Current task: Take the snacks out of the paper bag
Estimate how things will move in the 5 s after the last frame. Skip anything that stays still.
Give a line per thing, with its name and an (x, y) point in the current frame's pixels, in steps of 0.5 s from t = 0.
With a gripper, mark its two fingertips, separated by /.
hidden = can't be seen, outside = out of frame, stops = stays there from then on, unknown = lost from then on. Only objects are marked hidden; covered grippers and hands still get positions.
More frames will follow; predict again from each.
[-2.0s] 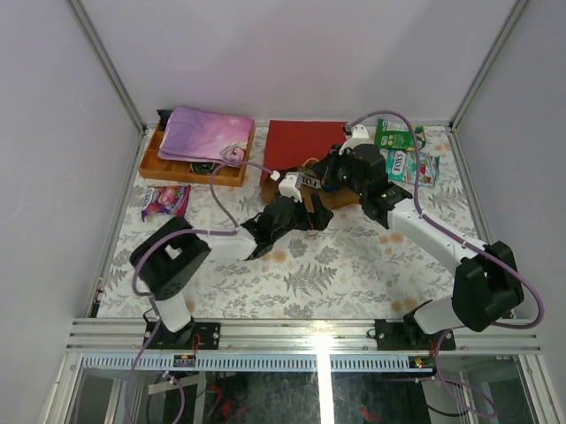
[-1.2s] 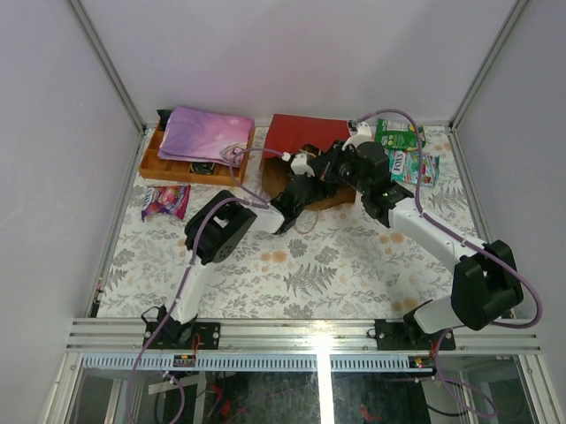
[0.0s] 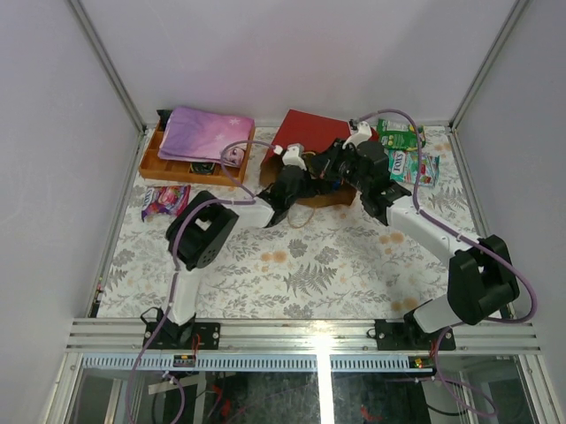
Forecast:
blue Doritos bag: (333, 174) hidden hidden (337, 186) (325, 193) (278, 226) (216, 214) (202, 203) (193, 211) (180, 224) (181, 227)
yellow-green candy bag: hidden hidden hidden (306, 173) (292, 180) (287, 184) stops
robot's left gripper: (309, 181)/(331, 177) (322, 184)/(342, 181) (339, 181)/(339, 181) (327, 193)/(327, 193) (300, 201)/(300, 201) (260, 194)/(260, 194) (199, 188)/(199, 188) (163, 187)/(163, 187) (155, 210)/(155, 210) (136, 245)/(136, 243) (140, 219)/(147, 189)
robot's right gripper: (308, 158)/(308, 158) (310, 163)/(310, 163) (311, 161)/(311, 161) (310, 160)/(310, 160) (309, 160)/(309, 160) (309, 160)/(309, 160) (307, 160)/(307, 160) (307, 164)/(307, 164) (306, 165)/(306, 165) (302, 168)/(302, 168) (300, 168)/(300, 168)

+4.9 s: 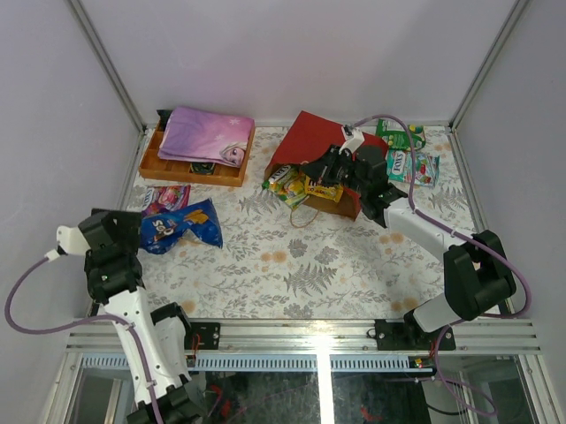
blue Doritos bag: (180, 226) (182, 229) (182, 230) (187, 219) (200, 209) (187, 212) (177, 209) (175, 205) (173, 203) stops
robot's left gripper: (130, 246)/(135, 213) (195, 207)/(209, 186) (173, 256)/(178, 228) (208, 195)/(227, 177) (211, 214)/(240, 201) (190, 200)/(218, 186) (233, 217)/(247, 216) (214, 217)/(228, 215) (214, 208)/(222, 207) (214, 208)/(214, 208) (201, 196)/(225, 192)

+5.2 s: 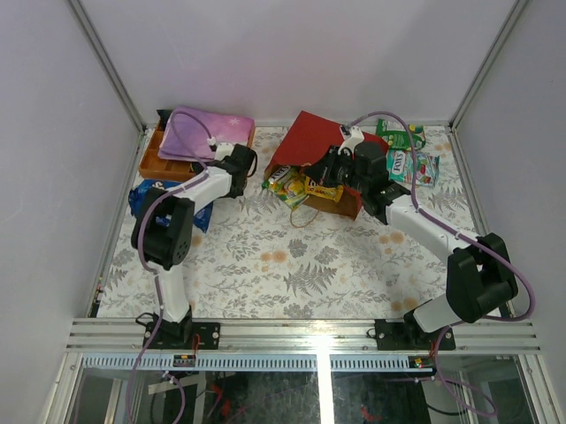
blue Doritos bag: (171, 202) (171, 206) (175, 211) (175, 230) (169, 255) (175, 250) (170, 255) (157, 262) (155, 261) (156, 259) (159, 253)
yellow-green candy bag: (287, 185) (287, 185) (287, 185) (287, 185) (287, 185) (287, 186) (287, 186) (287, 186) (286, 187) (283, 189) (263, 197)
robot's left gripper: (200, 195)/(224, 192) (200, 195)/(208, 195) (203, 190)/(204, 189) (163, 196)/(163, 195) (152, 229)/(175, 206) (179, 237)/(199, 216) (176, 210)/(193, 186) (281, 215)/(305, 206) (288, 205)/(306, 194) (285, 199)/(285, 199) (263, 210)/(263, 210)

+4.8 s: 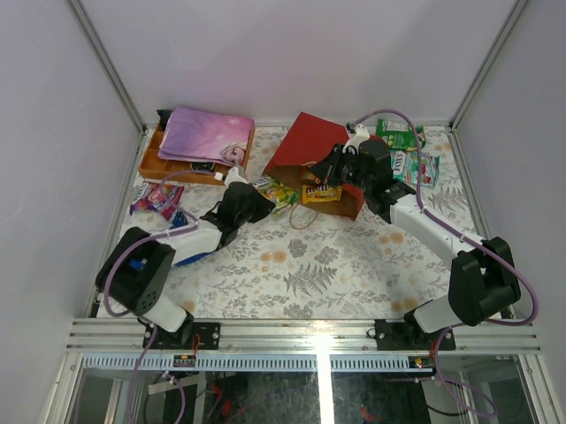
yellow-green candy bag: (273, 194) (241, 203) (218, 210) stops
yellow M&M's packet: (322, 193) (322, 193) (322, 193) (322, 193) (322, 193) (323, 191) (324, 191) (308, 201) (280, 219) (267, 233) (264, 233)
robot's left gripper: (274, 204)/(274, 204) (225, 217)/(225, 217) (229, 225)/(242, 205) (291, 211)/(308, 203) (304, 201)/(316, 198) (299, 200)/(311, 198) (307, 193)/(307, 193) (290, 206)/(290, 206) (267, 222)/(267, 222) (240, 245)/(260, 238) (255, 195)/(284, 188)
robot's right gripper: (310, 168)/(310, 168) (308, 166)/(308, 166) (308, 167)/(308, 167) (308, 167)/(308, 167) (310, 168)/(310, 168) (310, 169)/(310, 169) (311, 170)/(311, 170) (314, 170)/(314, 170) (310, 171)/(310, 171) (294, 160)/(294, 160) (298, 173)/(298, 173)

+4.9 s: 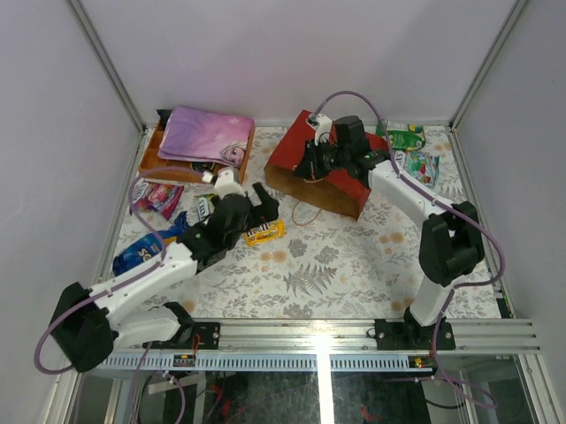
red paper bag: (322, 165) (329, 163) (328, 163) (321, 167) (313, 170) (319, 162) (330, 156) (337, 153) stops
orange snack bag: hidden (328, 170) (328, 170) (320, 173) (312, 177) (318, 174) (329, 166) (336, 161) stops
robot's left gripper: (251, 211)/(278, 202) (248, 193)/(277, 192) (267, 164)/(286, 167) (265, 171)/(265, 171) (259, 182)/(259, 182) (274, 180)/(274, 180) (290, 177)/(291, 176) (288, 178)/(316, 182) (319, 149)/(343, 168) (344, 159)/(344, 159) (324, 158)/(324, 158)
robot's right gripper: (293, 173)/(293, 173) (315, 165)/(315, 165) (313, 166)/(313, 166) (311, 164)/(311, 164) (298, 147)/(298, 147) (306, 136)/(306, 136) (331, 136)/(331, 136) (334, 135)/(345, 133) (359, 143)/(371, 151) (375, 185)/(381, 203) (372, 169)/(376, 188)

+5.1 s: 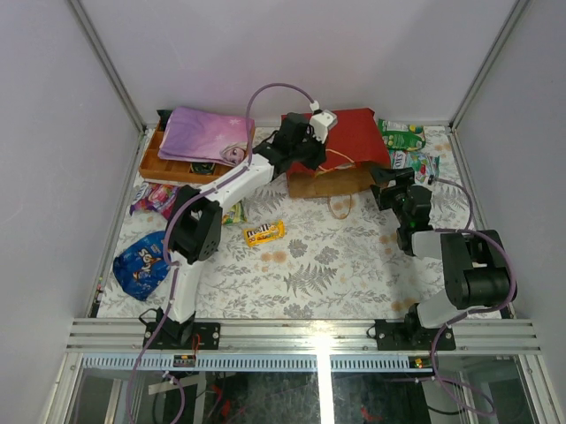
red paper bag: (337, 153) (336, 152) (329, 150) (306, 148) stops
orange snack bag: (336, 161) (335, 160) (327, 159) (306, 160) hidden (305, 164) (305, 164) (304, 164) (308, 174) (332, 192) (373, 215)
robot's left gripper: (325, 158)/(325, 158) (328, 158)/(328, 158) (325, 161)/(325, 161) (316, 158)/(316, 158) (315, 153)/(315, 153) (309, 143)/(309, 143) (310, 136)/(310, 136) stops
robot's right gripper: (370, 166)/(372, 184) (366, 148)/(365, 164) (359, 138)/(359, 138) (329, 132)/(329, 134) (336, 175)/(337, 187) (319, 170)/(319, 182) (311, 168)/(311, 180) (307, 164)/(308, 170) (312, 174)/(312, 174) (330, 206)/(330, 206) (400, 225)/(400, 225)

